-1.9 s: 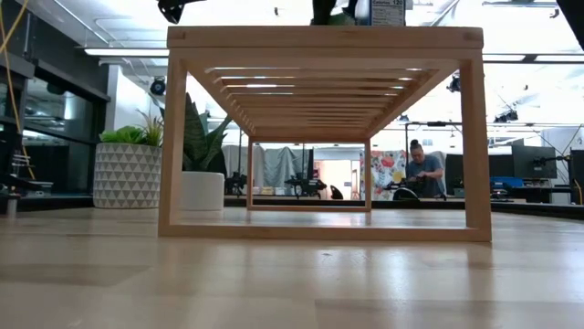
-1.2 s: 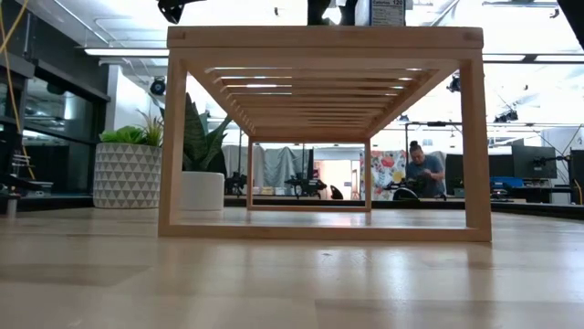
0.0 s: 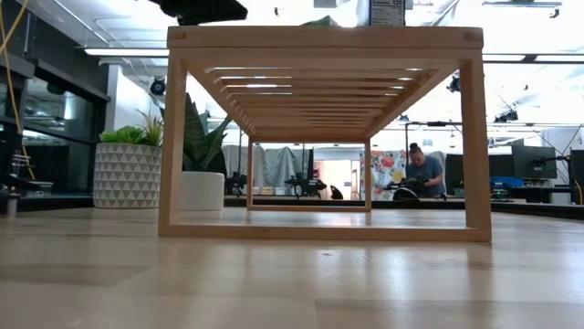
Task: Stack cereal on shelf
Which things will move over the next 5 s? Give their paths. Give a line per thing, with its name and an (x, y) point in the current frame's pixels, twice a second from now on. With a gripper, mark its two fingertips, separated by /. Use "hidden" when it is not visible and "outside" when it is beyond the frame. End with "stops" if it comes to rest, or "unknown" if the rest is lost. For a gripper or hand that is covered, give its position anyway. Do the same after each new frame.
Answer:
left gripper: (247, 11)/(245, 17) (253, 34)/(246, 40) (261, 52)/(248, 58) (270, 64)/(252, 69) (273, 64)/(255, 69) (274, 64)/(255, 69) (274, 64)/(255, 69) (275, 63)/(257, 68) (277, 61)/(258, 67) (281, 62)/(263, 67) (287, 64)/(270, 69)
right gripper: outside (418, 53)/(434, 55) (410, 63)/(427, 66) (398, 76)/(414, 80) (383, 71)/(400, 74) (374, 68)/(390, 71) (378, 65)/(394, 69) (384, 64)/(400, 68) stops

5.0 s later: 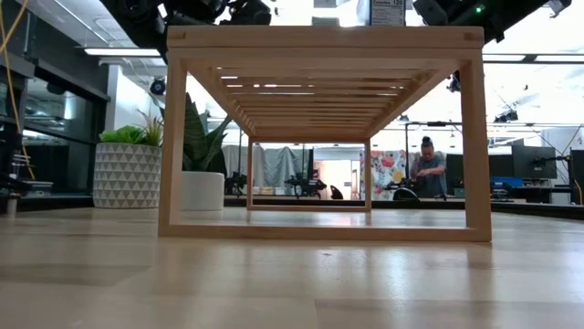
left gripper: (287, 64)/(270, 69) (289, 64)/(273, 69) (290, 63)/(274, 68) (288, 57)/(274, 62) (290, 51)/(278, 56) (293, 48)/(283, 53) (295, 50)/(284, 56) (294, 46)/(285, 51) (286, 18)/(281, 22) outside outside
right gripper: (385, 64)/(401, 68) (385, 64)/(401, 68) (385, 64)/(401, 68) (385, 64)/(401, 68) (385, 64)/(401, 68) (385, 64)/(401, 68) (385, 64)/(401, 68) (387, 64)/(403, 68) (405, 67)/(422, 70) (484, 115)/(537, 105) (487, 76)/(501, 96)

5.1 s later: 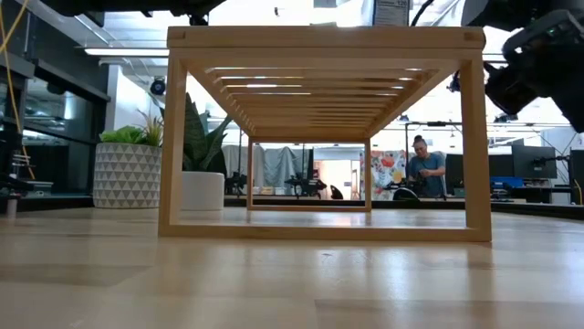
blue cartoon cereal box: (324, 35) (324, 35) (324, 35) (324, 35) (324, 35) (324, 35) (324, 35) (308, 5) (317, 8) (325, 10) (326, 10)

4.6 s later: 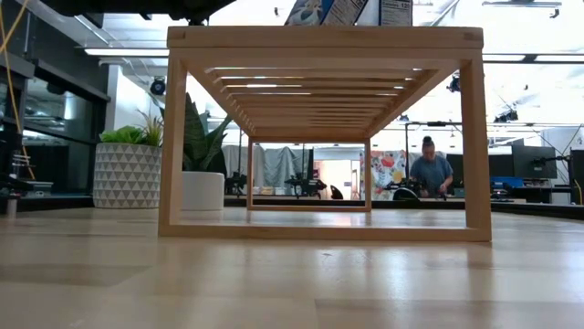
blue cartoon cereal box: (327, 11) (326, 10) (325, 10) (323, 9) (314, 8) stops
right gripper: outside outside outside outside outside outside outside outside outside (484, 12)/(489, 4) (477, 63)/(477, 44)

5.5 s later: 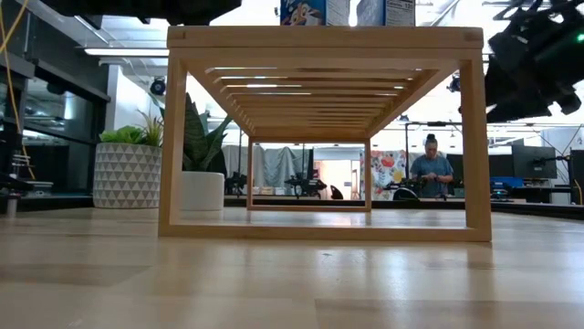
blue cartoon cereal box: (315, 7) (315, 7) (315, 7) (315, 7) (315, 7) (315, 7) (315, 7) (315, 7) (315, 7) (322, 7) (328, 7)
left gripper: (242, 2)/(239, 5) (242, 2)/(239, 5) (242, 2)/(239, 5) outside outside outside outside outside (289, 10)/(283, 14) (294, 23)/(289, 26) (293, 26)/(288, 27)
right gripper: (476, 122)/(465, 108) (482, 143)/(478, 137) (491, 140)/(480, 129) (480, 85)/(489, 56) (471, 29)/(477, 19) (459, 4)/(463, 3) (426, 0)/(431, 0) (412, 5)/(417, 9) (408, 12)/(412, 17) stops

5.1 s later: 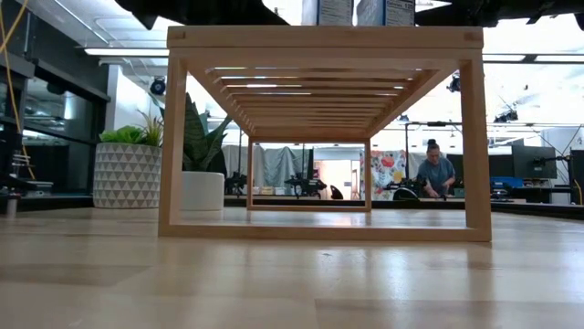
left gripper: (292, 26)/(287, 27) (292, 26)/(287, 27) (281, 24)/(277, 26) (270, 22)/(266, 25) (246, 22)/(242, 25) (170, 25)/(167, 30) (156, 57)/(154, 62) stops
right gripper: (407, 15)/(411, 20) (407, 17)/(411, 23) (414, 20)/(418, 25) (421, 23)/(425, 27) (428, 26)/(431, 29) (432, 26)/(435, 29) (432, 26)/(435, 29) (456, 42)/(460, 46) (459, 37)/(461, 42) (453, 80)/(456, 86) (450, 111)/(452, 116)

